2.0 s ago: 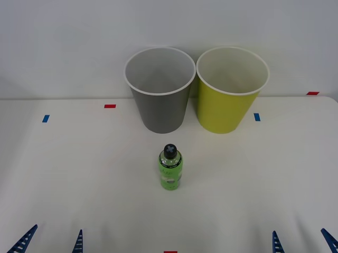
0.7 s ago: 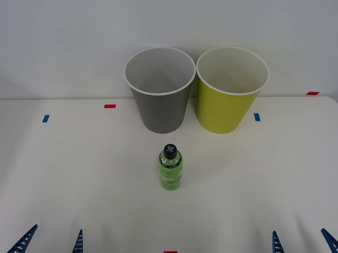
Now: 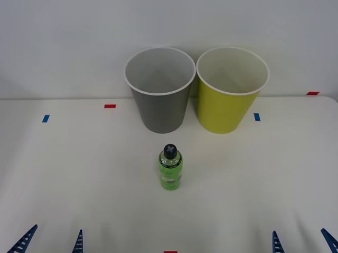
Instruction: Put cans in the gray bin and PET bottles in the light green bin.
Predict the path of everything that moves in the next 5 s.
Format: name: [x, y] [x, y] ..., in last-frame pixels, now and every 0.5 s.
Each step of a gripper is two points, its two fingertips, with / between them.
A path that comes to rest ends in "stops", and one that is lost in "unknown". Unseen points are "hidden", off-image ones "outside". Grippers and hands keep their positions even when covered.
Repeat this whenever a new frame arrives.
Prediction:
robot's left gripper: [80, 232]/[38, 227] [80, 232]/[38, 227] [91, 230]/[51, 223] [109, 217]/[72, 201] [138, 213]/[106, 188] [156, 202]/[128, 176] [165, 188]/[138, 164] [181, 183]/[152, 159] [190, 175]/[162, 152] [195, 173]/[166, 150] [192, 168]/[166, 149]

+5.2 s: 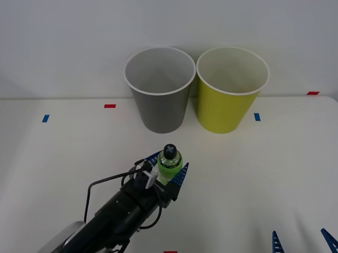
green PET bottle with black cap: [170, 168] [170, 167] [161, 149] [152, 130] [149, 105] [162, 65] [176, 29] [203, 26] [230, 22] [249, 21] [248, 20]
robot's left gripper: [186, 164]/[169, 152] [180, 159]/[175, 155] [178, 149]/[172, 144] [165, 130]/[159, 126] [157, 103]/[151, 98] [165, 66]/[158, 60] [195, 13]/[187, 9] outside outside [261, 4]/[253, 2] [259, 6]/[251, 3]

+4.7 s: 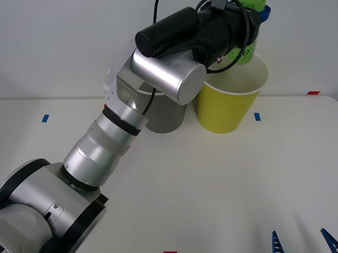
green PET bottle with black cap: [249, 22] [247, 20] [251, 22] [235, 65] [220, 103] [218, 105] stops
robot's left gripper: [261, 6]/[253, 4] [259, 4]/[251, 1] [268, 7]/[248, 2] [265, 8]/outside [230, 28]/[190, 11] [188, 71]/[151, 52] [157, 107]/[119, 89] [138, 131]/[100, 117] [119, 152]/[82, 141] [103, 182]/[66, 172] [90, 209]/[51, 200]

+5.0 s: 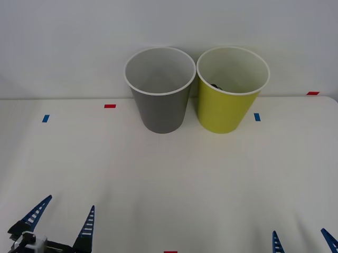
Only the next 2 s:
robot's left gripper: [90, 209]/[51, 200] [80, 225]/[37, 223] [79, 231]/[36, 230] stops

